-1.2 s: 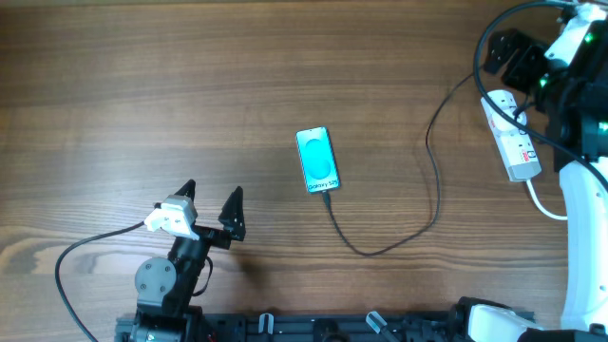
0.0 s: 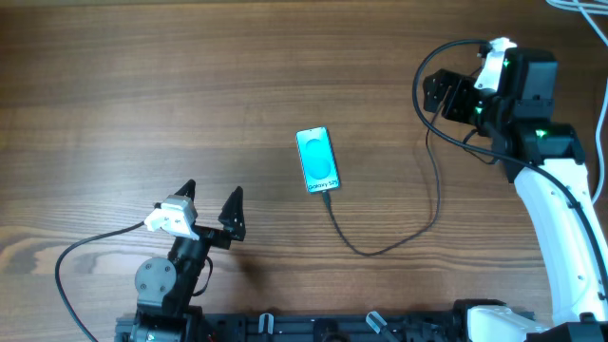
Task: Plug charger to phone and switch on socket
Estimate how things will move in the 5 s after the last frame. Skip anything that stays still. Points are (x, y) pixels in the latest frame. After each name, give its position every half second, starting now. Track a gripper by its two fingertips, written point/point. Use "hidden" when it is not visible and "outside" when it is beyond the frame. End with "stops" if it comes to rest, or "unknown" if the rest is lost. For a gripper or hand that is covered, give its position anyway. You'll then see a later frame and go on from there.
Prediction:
robot's right gripper: (426, 82)/(471, 93) (415, 128)/(457, 140) (415, 134)/(457, 145) (415, 126)/(459, 134) (403, 151)/(444, 154) (398, 165)/(441, 159) (399, 186)/(442, 176) (403, 192)/(449, 181) (419, 182)/(469, 172) (423, 181)/(474, 170) (427, 179)/(479, 171)

